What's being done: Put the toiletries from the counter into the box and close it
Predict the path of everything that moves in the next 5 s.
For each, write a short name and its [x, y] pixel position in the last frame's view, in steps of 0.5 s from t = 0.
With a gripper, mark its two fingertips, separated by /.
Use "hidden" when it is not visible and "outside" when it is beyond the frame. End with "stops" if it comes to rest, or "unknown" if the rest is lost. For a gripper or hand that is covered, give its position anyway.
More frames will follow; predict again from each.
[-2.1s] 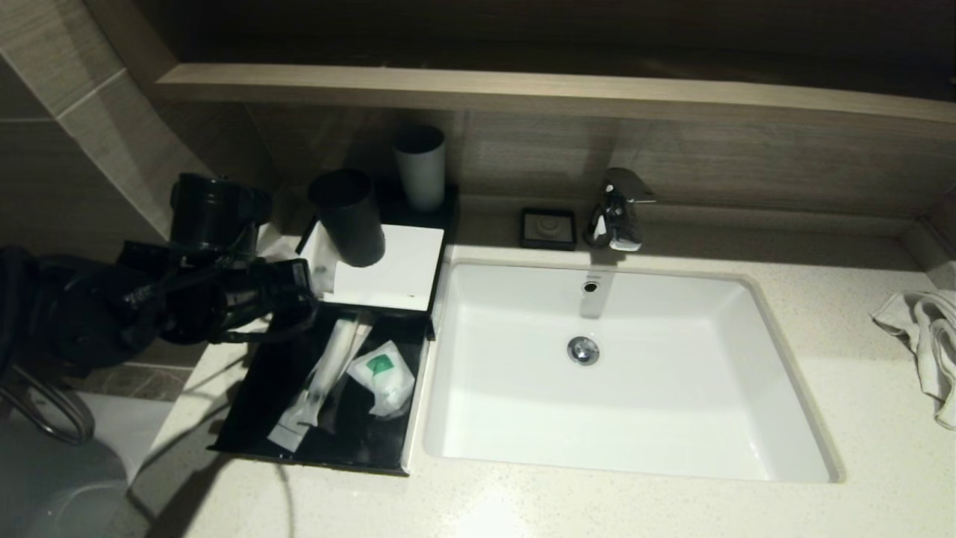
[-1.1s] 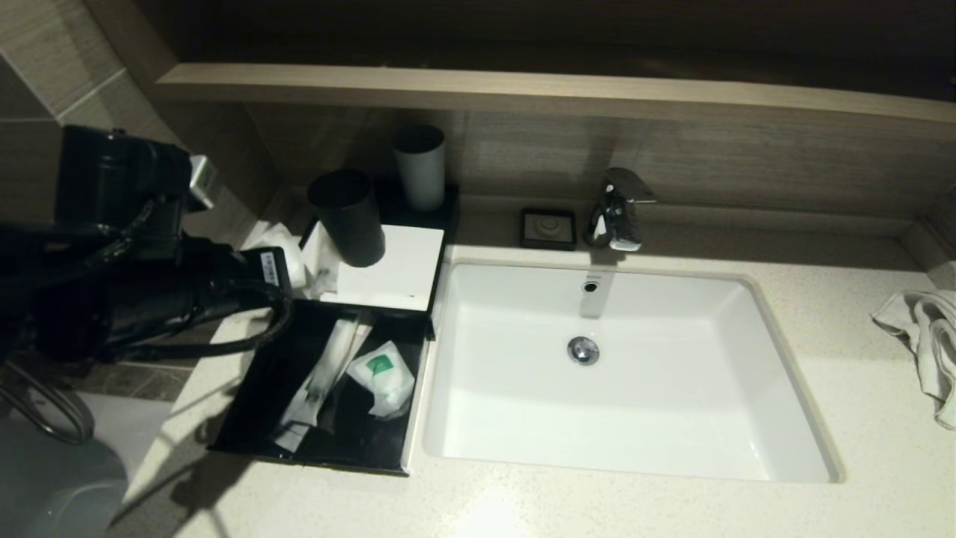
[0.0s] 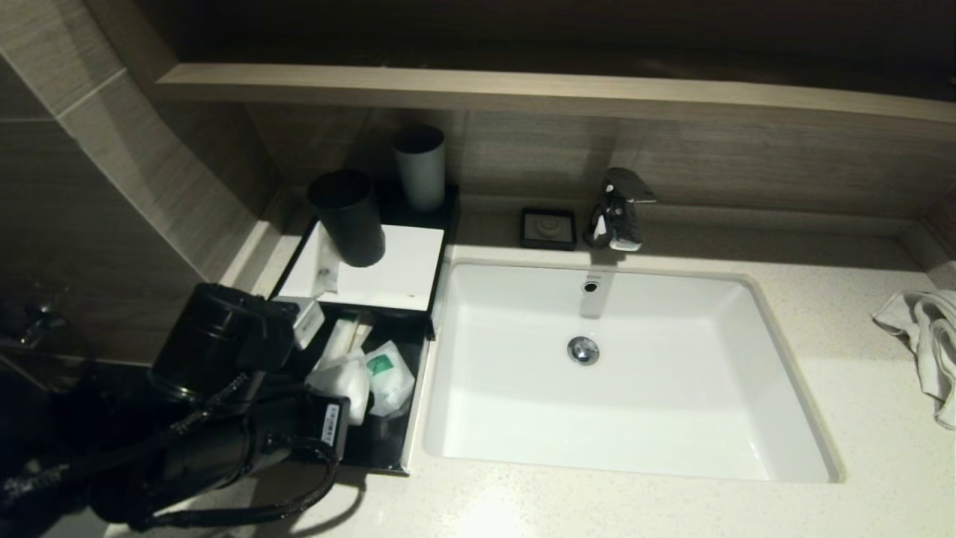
long toothbrush packet with green label: [327, 250] [327, 250] [327, 250] [327, 250] [327, 250] [327, 250] [327, 250] [327, 249] [321, 246] [314, 243] [299, 247]
robot's left gripper: [333, 404]/[339, 405] [323, 387]/[376, 395] [318, 332]/[366, 334] [332, 296]/[334, 295] [316, 282]/[345, 280] [299, 280]/[362, 276] [287, 276]/[361, 269] [285, 279]/[362, 271] [302, 279]/[338, 275] [305, 272]/[312, 271] [276, 273]/[284, 272]

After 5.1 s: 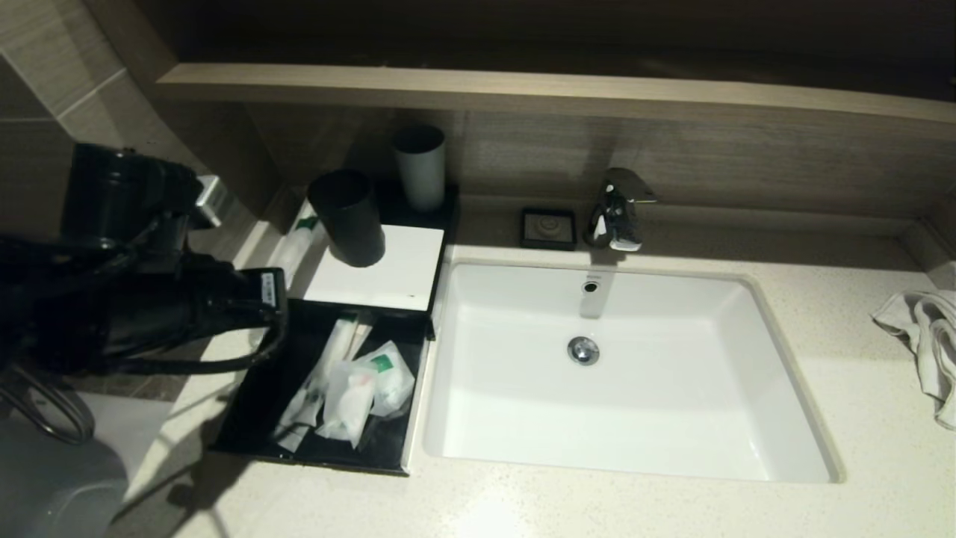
long toothbrush packet with green label: [294, 250] [259, 329] [260, 356] [264, 379] [279, 373] [293, 365] stops
robot's left gripper: [265, 292]/[273, 292] [199, 389]/[208, 390] [158, 454]/[168, 455] [190, 456]/[199, 457] [237, 419]/[245, 420] [268, 400]/[276, 400] [277, 375]/[292, 375] [242, 367]/[303, 365] [197, 429]/[248, 432] outside [246, 510]/[248, 510]

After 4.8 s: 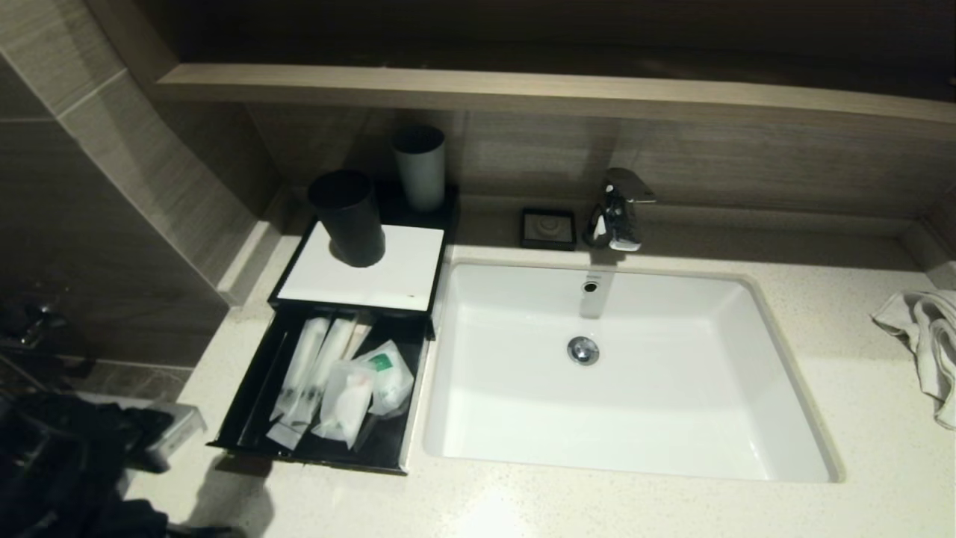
small white toiletry packet: [347, 402] [347, 402] [349, 395] [355, 372] [361, 344] [365, 326] [368, 314] [370, 306] stops
long toothbrush packet with green label: [300, 368] [300, 368] [302, 361] [308, 343] [317, 319] [323, 305] hidden hidden hidden hidden hidden
black box drawer: [327, 386] [327, 386] [330, 378] [337, 357] [345, 331] [352, 313] [356, 301] [358, 293] stops
robot's left gripper: [219, 531]/[221, 532] [265, 490]/[267, 491] [280, 456]/[282, 456] [292, 423]/[294, 423] [311, 390]/[313, 390] [322, 358]/[324, 359] [332, 341]/[334, 341] [333, 327]/[335, 327] [317, 347]/[319, 347] [327, 354]/[329, 354] [335, 341]/[337, 341]

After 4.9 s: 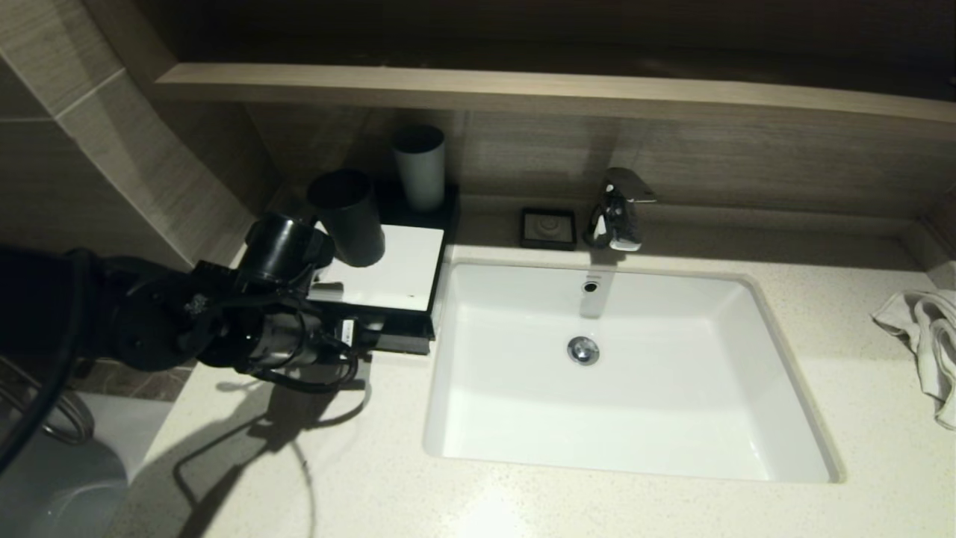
robot's left gripper: [334, 343]/[336, 343] [340, 326]/[342, 326] [341, 317]/[343, 317] [324, 321]/[326, 321] [306, 313]/[308, 313] [322, 273]/[336, 272] [329, 252]/[382, 250] [325, 249]/[391, 248] [324, 240]/[395, 240] stops

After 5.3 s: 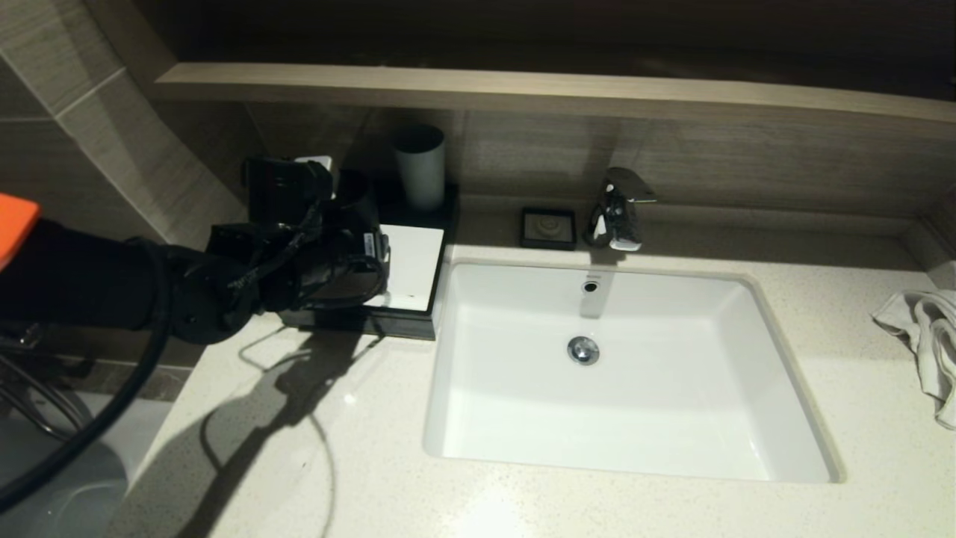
black cup: [347, 215] [342, 211] [329, 191] [330, 170] [342, 167] [349, 163] stops
robot's left gripper: [330, 238]/[385, 237] [335, 236]/[377, 235] [320, 216]/[363, 214] [321, 198]/[363, 197] [332, 192]/[373, 191] [340, 187]/[380, 186] [344, 188]/[382, 187] [344, 191]/[385, 190] [331, 187]/[388, 186] [310, 187]/[377, 186] [282, 209]/[358, 208]

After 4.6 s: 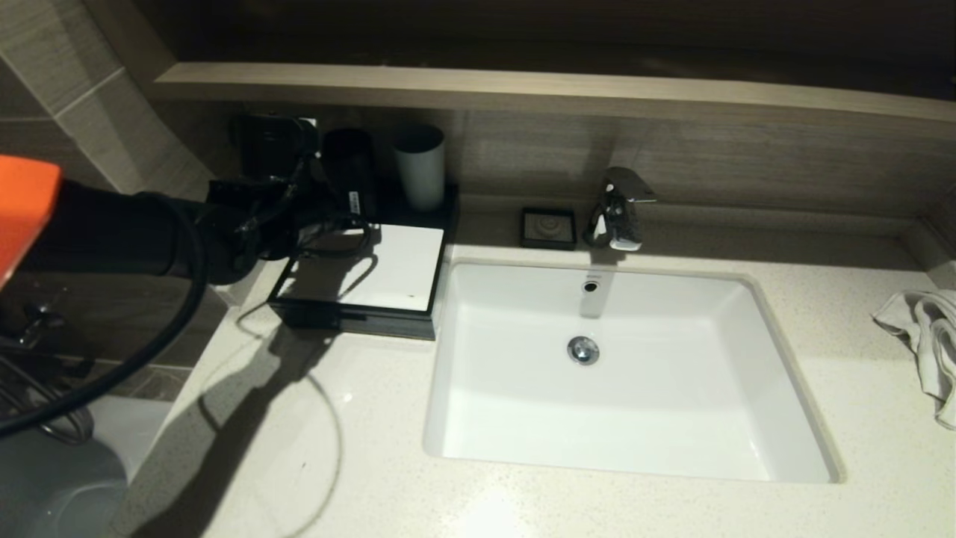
robot's left gripper: [305, 195]/[373, 194] [279, 213]/[356, 213] [314, 214]/[346, 214] [346, 210]/[348, 210] [354, 207]/[356, 207] [358, 198]/[360, 198] [356, 200]/[357, 200] [328, 207]/[330, 207] [251, 212]/[253, 212] [101, 265]/[105, 265] outside

